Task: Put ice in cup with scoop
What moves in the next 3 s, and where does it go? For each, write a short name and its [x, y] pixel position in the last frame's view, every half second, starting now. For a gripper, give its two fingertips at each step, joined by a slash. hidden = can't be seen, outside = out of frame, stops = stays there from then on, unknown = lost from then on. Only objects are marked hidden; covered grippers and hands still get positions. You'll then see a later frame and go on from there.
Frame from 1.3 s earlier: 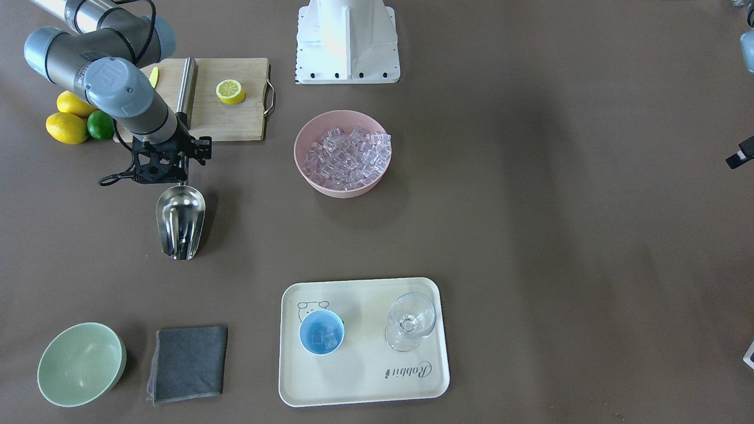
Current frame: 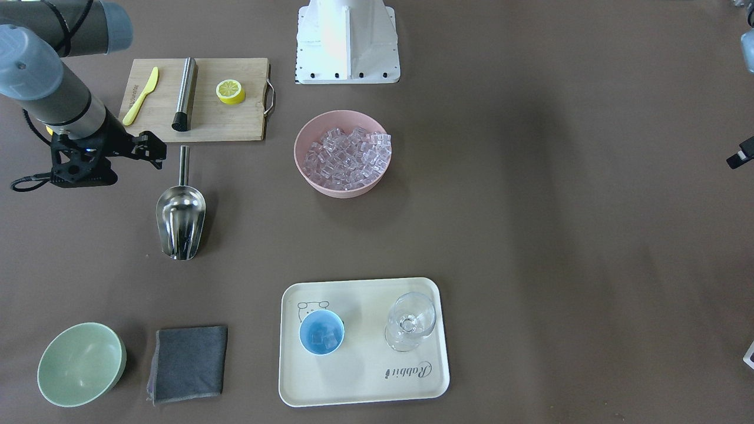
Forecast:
robot's right gripper: [160, 165]/[113, 168] [59, 168]/[5, 171] outside outside outside outside outside

